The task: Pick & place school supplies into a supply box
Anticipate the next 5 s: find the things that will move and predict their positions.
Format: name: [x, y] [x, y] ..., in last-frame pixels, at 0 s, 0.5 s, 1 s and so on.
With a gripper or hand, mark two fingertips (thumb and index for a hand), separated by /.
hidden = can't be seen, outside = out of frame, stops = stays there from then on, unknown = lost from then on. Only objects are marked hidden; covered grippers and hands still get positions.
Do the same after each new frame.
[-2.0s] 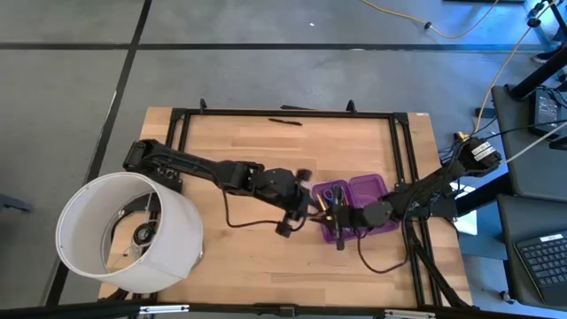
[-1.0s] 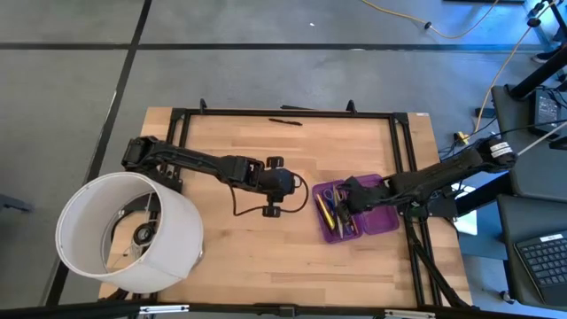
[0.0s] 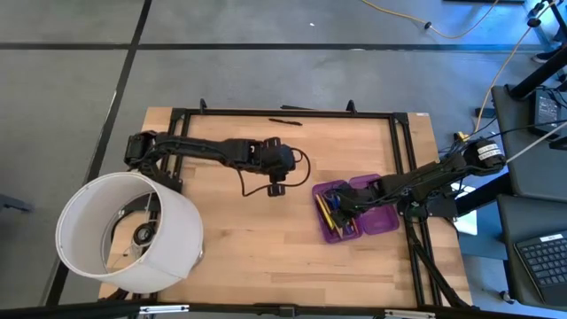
human hand: outside outside outside [268, 314]/[263, 310] [268, 314]/[264, 304] outside [238, 310]/[231, 297] [241, 300]/[251, 280] [241, 300]/[255, 278] [233, 299]/[246, 277] [228, 300]/[231, 281]
robot's left gripper: [286, 166]/[287, 172] [295, 156]/[295, 161] [298, 129]/[299, 134] [297, 121]/[298, 129] [297, 116]/[299, 126] [296, 113]/[296, 120] [292, 120]/[292, 125] [290, 112]/[290, 117] [287, 110]/[287, 120] [285, 117]/[284, 125] [278, 119]/[277, 127]
robot's right gripper: [333, 218]/[335, 217] [334, 214]/[335, 212] [336, 211]/[337, 207] [336, 189]/[338, 185] [338, 196]/[339, 191] [338, 191]/[339, 187] [338, 184]/[339, 180] stops

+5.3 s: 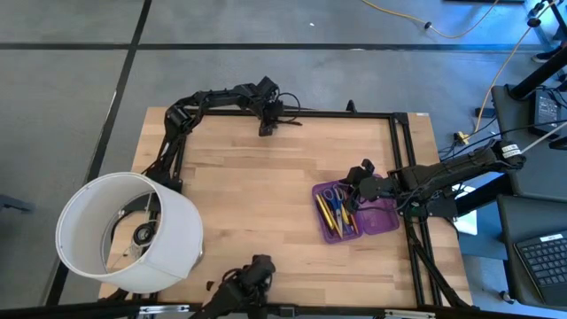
black pen: [285, 121] [285, 121] [286, 124] [287, 126] [294, 131] [307, 151] [319, 183] [326, 198] [330, 201] [334, 202] [337, 200]
human hand: [225, 300]/[221, 284] [225, 301]/[219, 285] [226, 301]/[222, 284] [230, 302]/[232, 282] [237, 308]/[237, 295] [244, 313]/[239, 307] outside outside outside outside outside
robot's left gripper: [277, 121]/[276, 129] [275, 122]/[275, 130] [274, 123]/[274, 128] [276, 128]/[276, 128] [279, 127]/[279, 127] [298, 146]/[298, 147] [309, 184]/[308, 184] [318, 195]/[318, 196] [325, 199]/[324, 200] [330, 198]/[329, 199] [334, 196]/[333, 197]
robot's right gripper: [337, 186]/[339, 182] [337, 186]/[339, 182] [337, 186]/[339, 182] [337, 186]/[339, 182] [337, 188]/[339, 184] [337, 181]/[339, 177] [348, 197]/[348, 192] [346, 212]/[346, 203] [343, 208]/[343, 194] [341, 211]/[341, 196] [341, 210]/[341, 200]

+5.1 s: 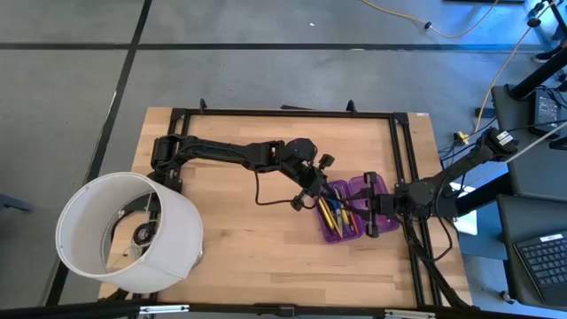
black pen: [338, 199] [338, 200] [339, 205] [358, 255] [373, 270] [383, 278] [383, 278] [383, 278] [383, 278] [380, 274] [374, 265]
robot's left gripper: [335, 196]/[334, 197] [334, 197]/[334, 198] [333, 196]/[333, 197] [334, 191]/[334, 191] [326, 181]/[326, 181] [312, 173]/[312, 173] [307, 155]/[306, 163] [309, 153]/[308, 161] stops
robot's right gripper: [342, 209]/[341, 201] [342, 207]/[342, 204] [344, 211]/[343, 205] [345, 215]/[345, 212] [341, 203]/[341, 203] [350, 207]/[350, 207] [368, 250]/[369, 250] [381, 262]/[388, 261] [381, 265]/[392, 264] [376, 267]/[385, 267] [379, 266]/[381, 266]

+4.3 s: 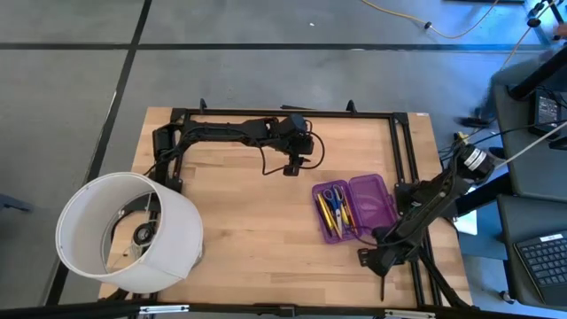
black pen: [383, 278] [377, 268] [371, 259] [365, 249] [348, 222] [332, 207] [326, 208] [325, 212] stops
robot's left gripper: [311, 152]/[310, 161] [312, 152]/[310, 160] [308, 141]/[308, 149] [302, 140]/[302, 149] [295, 158]/[294, 166] [298, 168]/[297, 175] [298, 164]/[298, 172] [307, 167]/[306, 175] [310, 170]/[309, 178] [323, 196]/[321, 205] [322, 194]/[321, 202]
robot's right gripper: [377, 266]/[387, 265] [377, 267]/[382, 267] [376, 264]/[378, 264] [359, 243]/[361, 242] [346, 210]/[347, 209] [334, 200]/[336, 199] [324, 201]/[326, 200] [325, 205]/[327, 203] [330, 211]/[336, 206] [362, 192]/[370, 187] [374, 182]/[383, 178]

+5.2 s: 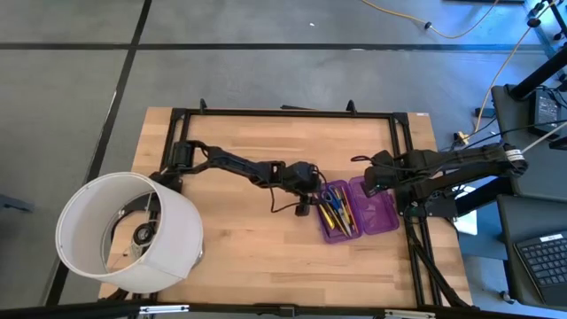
black pen: [328, 214] [312, 209] [310, 209] [311, 210] [311, 210] [311, 210] [311, 210] [310, 210] [308, 210] stops
purple supply box: [355, 208] [344, 202] [342, 203] [342, 205] [342, 205] [342, 205] [342, 205] [340, 206] [338, 206] [337, 205] [332, 205]
yellow marker: [344, 214] [318, 209] [314, 209] [315, 209] [315, 209] [315, 209] [315, 209] [314, 209] [312, 209] [310, 209] [307, 209]
blue-handled scissors: [338, 210] [315, 203] [312, 202] [313, 203] [313, 203] [313, 203] [313, 203] [311, 204] [310, 204] stops
robot's left gripper: [323, 193]/[322, 201] [308, 188]/[307, 196] stops
robot's right gripper: [373, 182]/[381, 178] [372, 183]/[381, 179] [372, 185]/[381, 181] [378, 189]/[387, 186] [355, 176]/[363, 173] [370, 169]/[379, 169] [363, 171]/[372, 171] [367, 174]/[375, 176] [372, 183]/[381, 184] [368, 176]/[376, 177] [364, 176]/[370, 177]

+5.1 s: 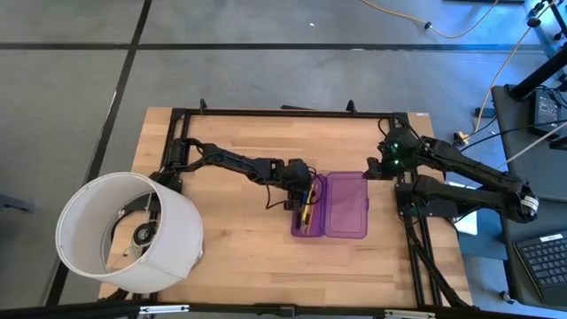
black pen: [303, 208] [301, 207] [298, 208] [295, 207] [283, 200] [282, 196] [281, 195] [291, 202] [302, 210] [310, 215] [309, 215]
purple supply box: [330, 205] [329, 207] [319, 210] [309, 210] [298, 203] [295, 202] [293, 200] [301, 205] [309, 210] [315, 214] [314, 214]
yellow marker: [307, 209] [306, 209] [305, 212] [301, 212] [289, 206] [289, 204] [287, 204] [298, 209] [310, 214] [319, 218] [317, 218]
blue-handled scissors: [306, 203] [305, 203] [304, 205] [302, 205] [293, 198] [291, 196] [289, 195] [298, 201] [307, 206] [314, 211] [313, 211]
robot's left gripper: [306, 184]/[305, 193] [305, 184]/[304, 192] [306, 183]/[306, 191] [306, 183]/[306, 191] [299, 171]/[299, 179] [274, 155]/[275, 164] [270, 168]/[272, 175] [279, 191]/[282, 198] [286, 199]/[290, 206] [287, 199]/[290, 206] [284, 195]/[287, 202]
robot's right gripper: [362, 177]/[368, 178] [363, 178]/[367, 179] [354, 181]/[359, 182] [335, 187]/[340, 186] [326, 195]/[330, 193] [321, 190]/[325, 188] [314, 192]/[318, 189] [314, 193]/[318, 190] [317, 196]/[321, 192] [312, 207]/[312, 198] [314, 218]/[314, 208]

